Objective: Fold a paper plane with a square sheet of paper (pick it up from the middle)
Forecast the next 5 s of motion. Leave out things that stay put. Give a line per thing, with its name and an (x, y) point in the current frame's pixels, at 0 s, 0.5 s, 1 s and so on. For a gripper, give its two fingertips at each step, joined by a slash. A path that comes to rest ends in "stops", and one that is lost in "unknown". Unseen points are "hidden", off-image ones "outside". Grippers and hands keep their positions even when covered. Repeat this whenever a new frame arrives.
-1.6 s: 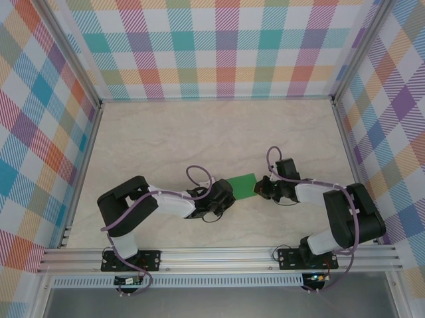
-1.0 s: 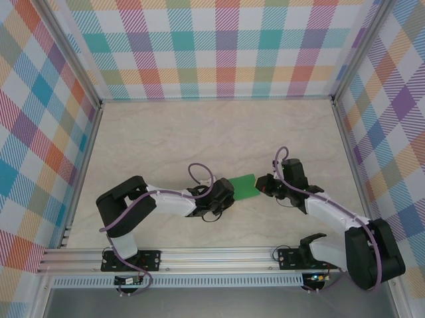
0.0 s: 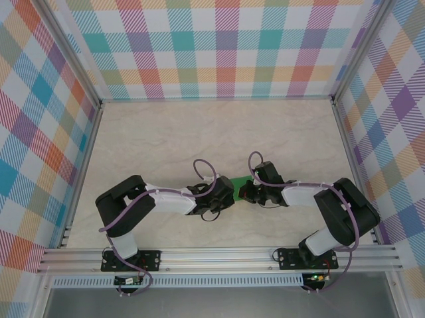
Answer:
green folded paper: (232, 189) (232, 190) (233, 190) (231, 190) (224, 188) (222, 187) (222, 187) (222, 187) (224, 187) stops
robot's left gripper: (230, 199)/(230, 199) (230, 198)/(230, 198) (228, 198)/(228, 198) (226, 199)/(226, 199) (216, 196)/(216, 196) stops
robot's right gripper: (239, 195)/(239, 195) (239, 195)/(239, 195) (241, 197)/(241, 197) (250, 198)/(250, 198) (234, 188)/(234, 188) (229, 196)/(229, 196) (246, 194)/(246, 194) (229, 189)/(229, 189) (241, 193)/(241, 193) (253, 190)/(253, 190) (233, 188)/(233, 188)

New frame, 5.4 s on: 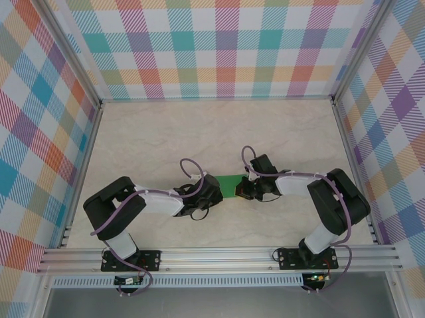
green folded paper: (224, 186) (224, 186) (224, 186) (224, 186) (228, 187) (228, 186) (228, 187) (230, 190) (231, 193) (227, 189) (223, 188)
robot's left gripper: (219, 194)/(219, 194) (217, 193)/(217, 193) (208, 196)/(208, 196) (202, 198)/(202, 198) (184, 192)/(185, 191) (159, 182)/(175, 171) (149, 186)/(168, 172) (156, 186)/(174, 172) (162, 188)/(180, 176) (168, 190)/(186, 179) (188, 198)/(197, 192)
robot's right gripper: (236, 195)/(236, 195) (236, 195)/(236, 195) (236, 195)/(236, 195) (237, 195)/(237, 195) (241, 193)/(241, 193) (211, 180)/(218, 181) (202, 187)/(209, 186) (220, 190)/(232, 188) (239, 183)/(253, 186) (225, 173)/(236, 174) (218, 172)/(229, 173)

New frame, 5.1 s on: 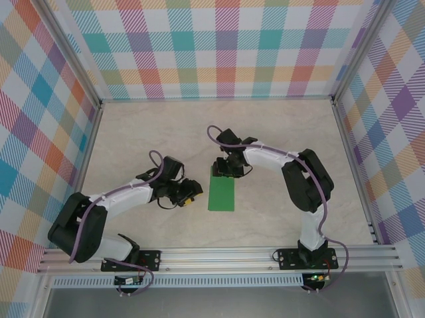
robot's left gripper: (194, 199)/(202, 194) (207, 204)/(213, 200) (208, 206)/(214, 203) (210, 205)/(216, 202) (207, 206)/(214, 204) (211, 205)/(217, 204) (212, 203)/(218, 201) (209, 204)/(219, 202) (214, 204)/(222, 202) (220, 200)/(229, 198) (223, 198)/(228, 196)
robot's right gripper: (217, 174)/(227, 175) (218, 176)/(228, 177) (219, 175)/(228, 178) (219, 176)/(228, 178) (219, 176)/(228, 178) (220, 176)/(228, 178) (219, 176)/(228, 178) (219, 176)/(228, 178) (219, 176)/(228, 178) (219, 175)/(228, 177) (228, 174)/(236, 177)

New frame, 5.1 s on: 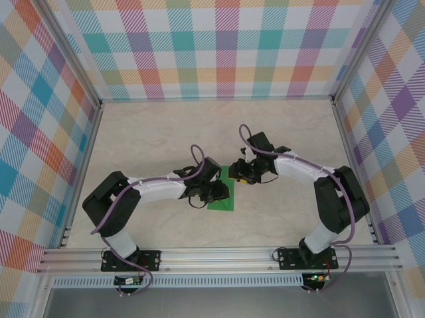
robot's right gripper: (229, 177)/(237, 180) (227, 191)/(233, 193) (226, 193)/(230, 195) (225, 194)/(226, 194) (230, 193)/(230, 193) stops

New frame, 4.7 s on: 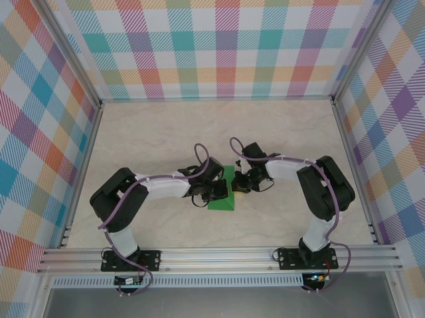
robot's left gripper: (226, 195)/(226, 195) (226, 195)/(226, 195) (225, 196)/(225, 196) (224, 197)/(224, 197) (224, 197)/(224, 197) (224, 197)/(224, 197) (223, 196)/(223, 196) (219, 190)/(220, 190) (209, 185)/(210, 185) (211, 181)/(211, 181) (213, 187)/(213, 187)

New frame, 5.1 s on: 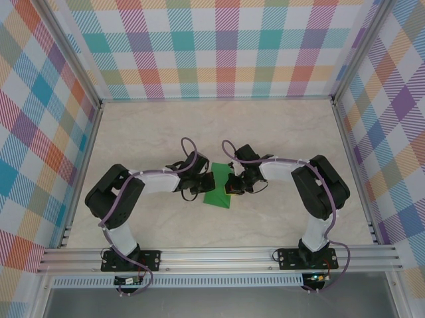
robot's right gripper: (228, 193)/(228, 193) (228, 193)/(228, 193) (228, 193)/(228, 193) (225, 195)/(225, 195) (222, 201)/(222, 201) (223, 202)/(223, 202) (224, 204)/(224, 204) (231, 211)/(231, 211) (221, 197)/(221, 197) (226, 206)/(226, 206) (226, 200)/(226, 200)

